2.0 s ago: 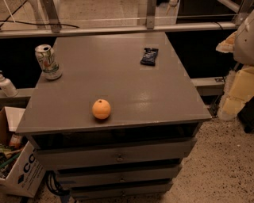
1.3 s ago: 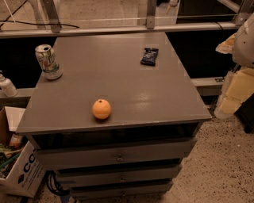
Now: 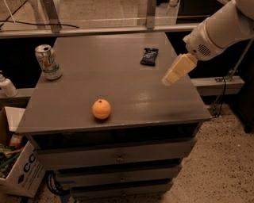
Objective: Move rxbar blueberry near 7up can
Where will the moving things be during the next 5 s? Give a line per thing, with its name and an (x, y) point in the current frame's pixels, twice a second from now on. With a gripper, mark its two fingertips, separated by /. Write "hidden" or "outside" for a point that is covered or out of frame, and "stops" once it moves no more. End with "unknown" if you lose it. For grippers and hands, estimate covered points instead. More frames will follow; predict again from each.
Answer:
dark blue rxbar blueberry: (150, 57) (150, 57) (150, 57) (150, 57) (150, 57) (150, 57) (150, 57) (148, 56) (146, 55) (146, 52) (140, 49)
robot gripper: (165, 82)/(184, 39) (161, 81)/(181, 40) (150, 76)/(177, 42) (143, 72)/(168, 43) (137, 69)/(160, 43) (137, 68)/(160, 44) (139, 69)/(160, 46) (141, 64)/(156, 48) (144, 58)/(151, 50) (145, 52)/(149, 47) (142, 47)/(143, 44)

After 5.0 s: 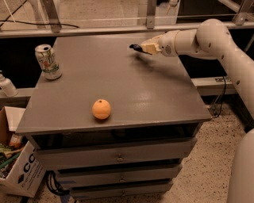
dark blue rxbar blueberry: (140, 49) (131, 45) (127, 44) (119, 44) (104, 47) (91, 52) (85, 58) (79, 65) (74, 70) (72, 72) (71, 73)
robot gripper: (142, 47)/(143, 44) (132, 43)/(132, 40) (129, 42)/(129, 39) (122, 43)/(121, 39) (108, 45)/(107, 41) (95, 50)/(94, 46) (89, 56)/(88, 52) (83, 62)/(82, 58) (77, 67)/(76, 63) (75, 69)/(74, 65) (74, 70)/(73, 66)

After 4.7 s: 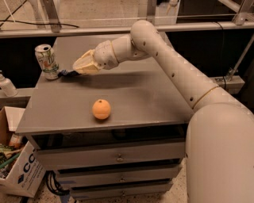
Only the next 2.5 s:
robot gripper: (74, 69)/(73, 65) (73, 70)/(73, 66) (76, 76)/(74, 60) (80, 84)/(77, 50) (87, 83)/(87, 44) (98, 75)/(104, 36)

